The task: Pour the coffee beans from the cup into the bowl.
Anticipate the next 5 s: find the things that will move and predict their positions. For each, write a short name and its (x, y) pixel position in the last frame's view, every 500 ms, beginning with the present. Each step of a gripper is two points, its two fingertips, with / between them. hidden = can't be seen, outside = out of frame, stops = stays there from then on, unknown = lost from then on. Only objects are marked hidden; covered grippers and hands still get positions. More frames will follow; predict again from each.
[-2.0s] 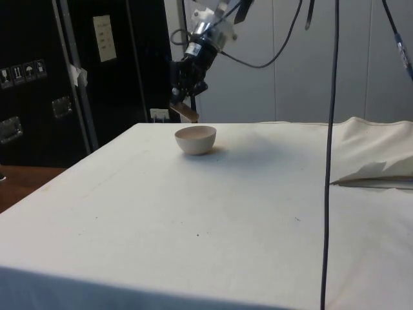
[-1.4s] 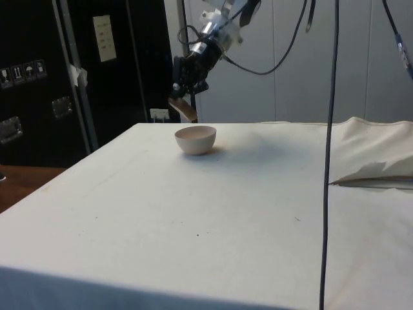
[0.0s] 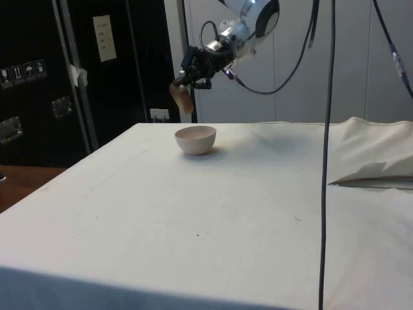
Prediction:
small brown cup: (181, 99) (179, 95) (179, 91) (180, 87) (181, 82) (180, 81) (180, 81) (180, 82) (179, 85) (175, 88) (171, 89)
black robot gripper: (173, 84)/(175, 87) (172, 79)/(175, 81) (173, 74)/(176, 76) (175, 68)/(178, 71) (177, 63)/(180, 65) (177, 62)/(180, 64) (177, 61)/(180, 64) (176, 63)/(180, 65) (175, 65)/(179, 68) (173, 69)/(175, 71) (168, 71)/(171, 74)

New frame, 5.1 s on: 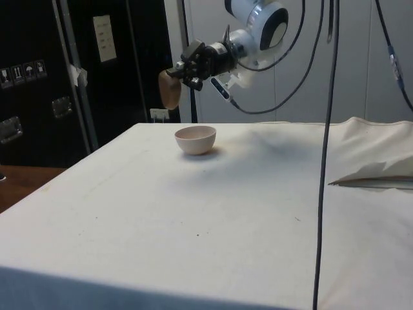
small brown cup: (170, 90) (165, 90) (164, 92) (164, 99) (165, 106) (165, 114) (170, 120) (177, 125) (182, 127) (187, 129) (191, 133)
black robot gripper: (167, 72)/(170, 74) (163, 74)/(166, 76) (161, 76)/(165, 79) (161, 85)/(164, 87) (162, 94)/(165, 96) (164, 104)/(166, 106) (170, 112)/(172, 113) (180, 118)/(180, 117) (188, 122)/(186, 121) (194, 125)/(191, 123) (201, 129)/(197, 127)

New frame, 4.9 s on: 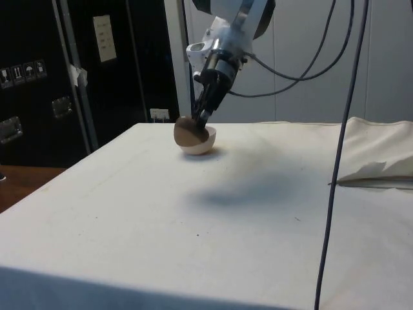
small brown cup: (190, 132) (196, 136) (195, 140) (194, 145) (191, 150) (189, 153) (188, 154) (187, 154) (187, 157) (187, 162) (189, 166)
black robot gripper: (199, 128)/(196, 126) (205, 133)/(201, 130) (206, 139)/(201, 136) (205, 145)/(201, 141) (202, 151)/(198, 147) (199, 155)/(196, 152) (198, 156)/(194, 153) (196, 156)/(192, 154) (195, 160)/(192, 157) (196, 165)/(193, 162) (198, 170)/(195, 167)

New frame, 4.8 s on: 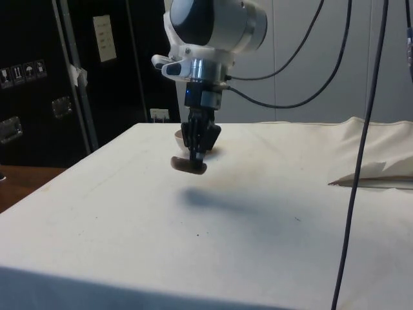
small brown cup: (188, 165) (189, 167) (190, 169) (191, 170) (193, 173) (192, 173) (192, 174) (193, 180) (190, 186) stops
black robot gripper: (197, 169)/(194, 166) (199, 172)/(196, 169) (199, 174)/(196, 171) (199, 176)/(196, 173) (199, 179)/(196, 176) (197, 180)/(195, 176) (197, 181)/(195, 177) (198, 188)/(196, 183) (199, 191)/(197, 184) (197, 183)/(196, 177) (190, 162)/(190, 158)

